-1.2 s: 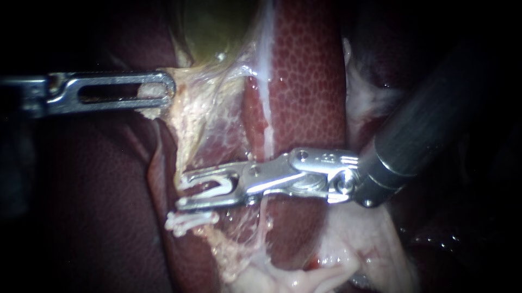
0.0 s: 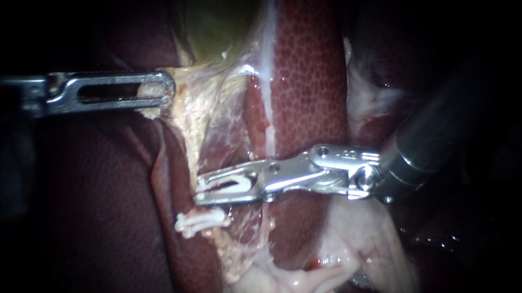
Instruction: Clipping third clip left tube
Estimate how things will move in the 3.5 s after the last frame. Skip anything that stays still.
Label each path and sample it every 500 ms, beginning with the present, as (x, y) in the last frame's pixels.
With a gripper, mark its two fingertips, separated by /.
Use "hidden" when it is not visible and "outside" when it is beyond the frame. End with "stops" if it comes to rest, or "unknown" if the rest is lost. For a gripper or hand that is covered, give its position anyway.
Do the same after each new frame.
white surgical clip: (225, 186) (239, 182) (239, 175) (224, 179) (207, 186) (195, 190) stops
right gripper: (194, 200)/(198, 179) (212, 202)/(211, 169) (213, 197)/(211, 160) (198, 202)/(196, 163) (181, 210)/(179, 170) (168, 210)/(167, 178) (164, 200)/(165, 186) (163, 197)/(165, 187)

